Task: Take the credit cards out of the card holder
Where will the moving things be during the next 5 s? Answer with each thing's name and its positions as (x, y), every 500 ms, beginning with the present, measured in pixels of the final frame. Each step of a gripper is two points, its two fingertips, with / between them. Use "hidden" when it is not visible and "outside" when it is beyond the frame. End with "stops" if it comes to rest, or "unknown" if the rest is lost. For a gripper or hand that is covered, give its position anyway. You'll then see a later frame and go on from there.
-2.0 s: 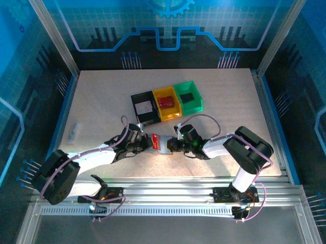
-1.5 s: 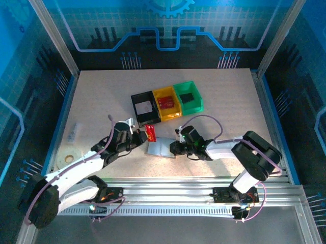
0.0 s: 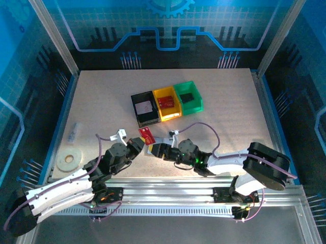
red credit card: (147, 136) (148, 136) (149, 136) (150, 136) (151, 135) (154, 132) (161, 140) (167, 149) (165, 151) stops
robot's left gripper: (143, 139)/(143, 139) (145, 141)/(145, 141) (146, 142)/(146, 142) (147, 143)/(147, 143) (148, 143)/(148, 143) (146, 144)/(149, 142) (140, 144)/(147, 143) (152, 146)/(156, 146) (156, 150)/(158, 150) stops
robot's right gripper: (150, 147)/(155, 148) (150, 144)/(154, 146) (150, 142)/(153, 144) (150, 140)/(152, 141) (150, 138)/(150, 138) (152, 136)/(152, 136) (168, 136)/(168, 136) (167, 151)/(167, 151) (165, 152)/(165, 152) stops

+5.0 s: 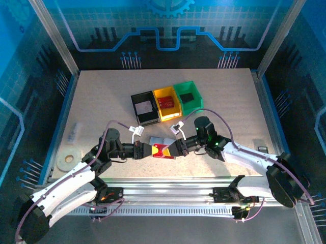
red credit card: (164, 151) (156, 148) (146, 143) (141, 141) (140, 141) (140, 141) (139, 140) (137, 138) (135, 137) (142, 123) (153, 107)
robot's left gripper: (158, 150)/(158, 150) (153, 148)/(153, 148) (139, 143)/(139, 143) (136, 142)/(136, 142) (135, 142)/(135, 142) (135, 142)/(135, 142) (134, 138)/(134, 138) (131, 138)/(131, 138) (130, 138)/(130, 138) (136, 129)/(136, 129) (149, 106)/(149, 106)
robot's right gripper: (164, 153)/(164, 153) (170, 145)/(173, 144) (171, 147)/(176, 147) (165, 148)/(167, 148) (173, 144)/(174, 144) (174, 145)/(175, 146) (161, 147)/(162, 147) (158, 147)/(158, 147) (160, 148)/(160, 148) (160, 146)/(161, 146) (164, 144)/(165, 144)

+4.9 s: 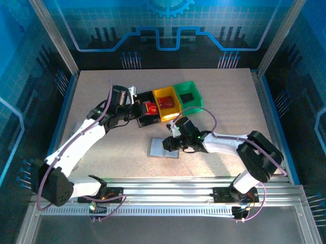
red credit card: (150, 108) (162, 101) (165, 101) (166, 102) (166, 104) (167, 105) (168, 106) (168, 108) stops
robot's left gripper: (146, 109)/(146, 109) (157, 100)/(157, 100) (162, 98)/(162, 98) (167, 101)/(167, 101) (167, 102)/(167, 102) (167, 104)/(167, 104) (166, 105)/(168, 104) (164, 99)/(170, 96) (151, 94)/(168, 89) (120, 108)/(139, 106) (108, 119)/(126, 117)
robot's right gripper: (163, 145)/(163, 145) (174, 137)/(180, 135) (183, 136)/(197, 134) (187, 138)/(201, 136) (187, 141)/(201, 139) (188, 142)/(201, 140) (188, 143)/(201, 142) (188, 144)/(201, 142) (192, 134)/(207, 133) (211, 116)/(230, 116) (223, 112)/(242, 114)

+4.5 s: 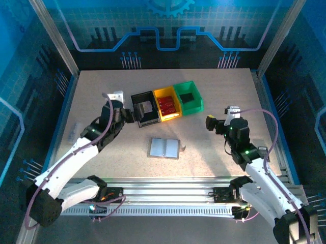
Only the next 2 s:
robot's left gripper: (121, 107)/(139, 105) (108, 119)/(126, 117) (96, 120)/(113, 115) (101, 118)/(118, 115) (102, 113)/(119, 111)
robot's right gripper: (211, 116)/(230, 116) (223, 112)/(242, 114) (216, 115)/(234, 115) (214, 113)/(231, 112) (214, 113)/(231, 112)

